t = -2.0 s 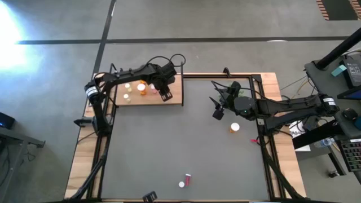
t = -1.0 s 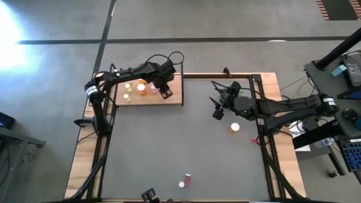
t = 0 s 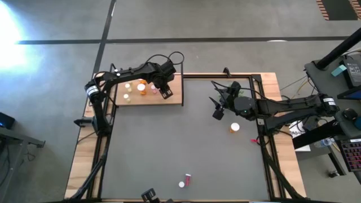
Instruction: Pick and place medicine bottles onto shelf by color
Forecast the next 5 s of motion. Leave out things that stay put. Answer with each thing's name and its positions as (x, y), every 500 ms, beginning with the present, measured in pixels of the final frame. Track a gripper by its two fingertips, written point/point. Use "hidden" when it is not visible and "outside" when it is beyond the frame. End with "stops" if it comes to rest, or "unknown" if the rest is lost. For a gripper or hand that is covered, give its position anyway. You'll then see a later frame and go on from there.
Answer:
robot's left gripper: (163, 86)/(165, 89) (163, 86)/(165, 89) (163, 85)/(166, 90) (165, 83)/(169, 89) (169, 101)/(173, 106) (170, 129)/(173, 136) (178, 161)/(177, 170) (182, 169)/(182, 177) (186, 180)/(185, 190) stops

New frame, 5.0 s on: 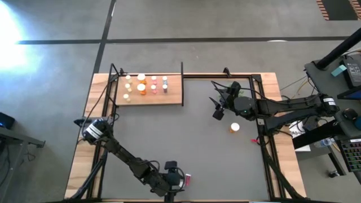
pink bottle with white cap: (182, 184) (182, 185) (183, 185) hidden (156, 103) (154, 99) (154, 97) (153, 97) (153, 98) (153, 98) hidden
robot's left gripper: (185, 180)/(184, 190) (186, 184)/(186, 189) (187, 178)/(188, 183) (176, 130)/(178, 134) (157, 101)/(160, 103) (155, 96)/(158, 97) (154, 93)/(157, 94) (153, 93)/(156, 94) (152, 93)/(157, 94) (151, 85)/(156, 87) (159, 87)/(162, 90)

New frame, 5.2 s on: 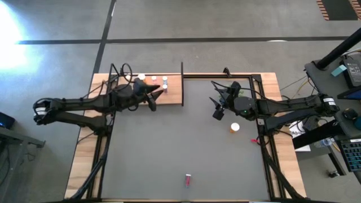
robot's left gripper: (161, 86)/(163, 90) (163, 83)/(165, 87) (179, 97)/(181, 101) (193, 112)/(194, 117) (189, 120)/(188, 126) (172, 136)/(170, 143) (168, 137)/(166, 143) (166, 139)/(165, 145) stops
robot's right gripper: (209, 96)/(214, 89) (209, 96)/(214, 89) (207, 98)/(212, 92) (203, 118)/(204, 114) (193, 146)/(193, 142) (189, 160)/(194, 158) (189, 172)/(196, 169) (184, 179)/(191, 177) (187, 183)/(194, 182) (190, 184)/(197, 182) (192, 186)/(198, 183)

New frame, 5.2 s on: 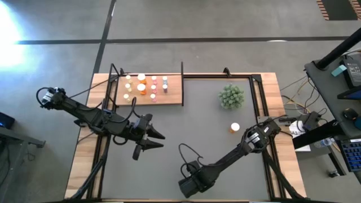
dark red bottle with white cap: hidden hidden (187, 164) (190, 144) (187, 135) (184, 130) (183, 129) (183, 128) (183, 128) (184, 126) (185, 120)
robot's left gripper: (166, 139)/(164, 146) (166, 140)/(165, 146) (171, 143)/(170, 151) (174, 127)/(174, 139) (182, 124)/(182, 135) (183, 122)/(184, 134) (183, 124)/(184, 133) (183, 127)/(184, 131) (184, 127)/(184, 131) (184, 126)/(184, 130) (184, 117)/(185, 121)
robot's right gripper: (193, 185)/(198, 183) (191, 185)/(194, 183) (189, 168)/(191, 165) (193, 147)/(195, 144) (186, 139)/(188, 135) (184, 135)/(185, 131) (184, 133)/(185, 129) (184, 133)/(185, 129) (184, 133)/(185, 129) (187, 134)/(190, 125) (208, 118)/(209, 108)

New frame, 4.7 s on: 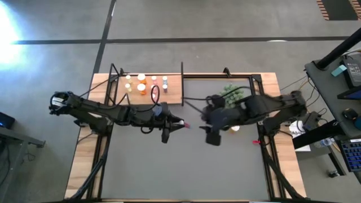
dark red bottle with white cap: (185, 125) (186, 116) (183, 108) (177, 105) (169, 104) hidden hidden hidden (165, 96) stops
robot's left gripper: (184, 122)/(185, 126) (184, 114)/(185, 117) (184, 104)/(185, 107) (175, 102)/(177, 105) (166, 102)/(169, 104) (167, 99)/(169, 102) (164, 96)/(166, 99) stops
robot's right gripper: (198, 128)/(200, 118) (214, 115)/(215, 105) (225, 107)/(227, 98) (224, 110)/(227, 102) stops

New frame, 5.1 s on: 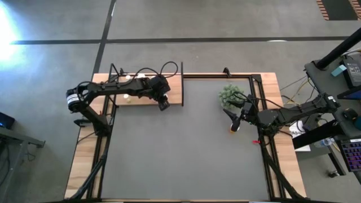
robot's left gripper: (165, 94)/(167, 98) (164, 93)/(167, 96) (165, 91)/(167, 95) (165, 83)/(168, 89) (163, 71)/(167, 76) (165, 69)/(169, 75) stops
robot's right gripper: (224, 109)/(228, 101) (224, 109)/(228, 101) (224, 109)/(228, 101) (224, 109)/(228, 101) (224, 109)/(228, 101) (224, 109)/(228, 102) (225, 103)/(227, 98) (230, 94)/(232, 91) (235, 89)/(236, 86) (229, 85)/(231, 82) (224, 99)/(231, 99)

